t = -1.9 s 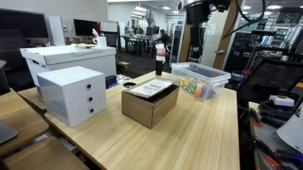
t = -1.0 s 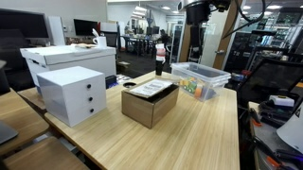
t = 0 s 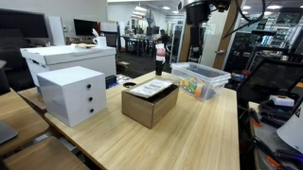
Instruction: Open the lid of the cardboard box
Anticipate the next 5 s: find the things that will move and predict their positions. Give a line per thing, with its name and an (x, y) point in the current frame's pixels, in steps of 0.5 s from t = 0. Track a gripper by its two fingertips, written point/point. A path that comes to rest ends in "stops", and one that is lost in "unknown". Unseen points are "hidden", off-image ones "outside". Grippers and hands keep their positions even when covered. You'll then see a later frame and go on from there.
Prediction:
gripper: (200, 55)/(197, 58) (200, 55)/(197, 58) (200, 55)/(197, 58) (200, 55)/(197, 58) (200, 55)/(196, 58) (197, 64)/(192, 68) (191, 77)/(186, 79) (188, 87)/(184, 89) (180, 93)/(179, 94) (177, 99)/(177, 99) (177, 102)/(177, 102)

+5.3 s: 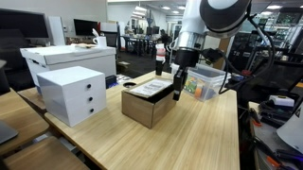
brown cardboard box with hinged lid: (150, 101) (150, 101) (150, 101) (150, 101) (149, 101) (148, 100) (146, 99) (144, 98) (143, 97) (141, 96) (140, 94)
gripper: (176, 100)/(176, 100) (172, 96)/(172, 96) (169, 93)/(169, 93) (167, 93)/(167, 93) (165, 93)/(165, 93) (165, 95)/(165, 95) (162, 93)/(161, 93) (155, 87)/(155, 87) (152, 83)/(152, 83) (150, 79)/(150, 80) (145, 73)/(145, 73)

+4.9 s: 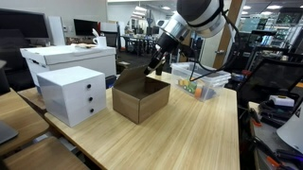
brown cardboard box with hinged lid: (140, 94) (139, 92) (135, 88) (133, 87) (132, 86) (130, 86) (129, 87) (130, 89) (133, 92) (137, 95) (142, 98)
gripper: (145, 74)/(145, 74) (139, 70)/(139, 71) (134, 68)/(134, 68) (128, 62)/(128, 62) (122, 58)/(122, 58) (118, 62)/(118, 62) (118, 64)/(118, 64) (117, 69)/(117, 70) (117, 76)/(117, 76) (123, 82)/(123, 82) (126, 84)/(126, 84)

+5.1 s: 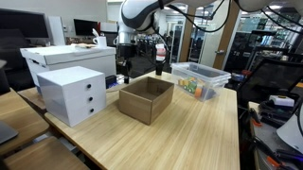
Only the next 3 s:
gripper: (127, 83)/(127, 83) (134, 81)/(133, 81) (141, 82)/(141, 82) (150, 73)/(150, 73) (159, 58)/(159, 58) (172, 52)/(169, 53) (185, 45)/(183, 46)

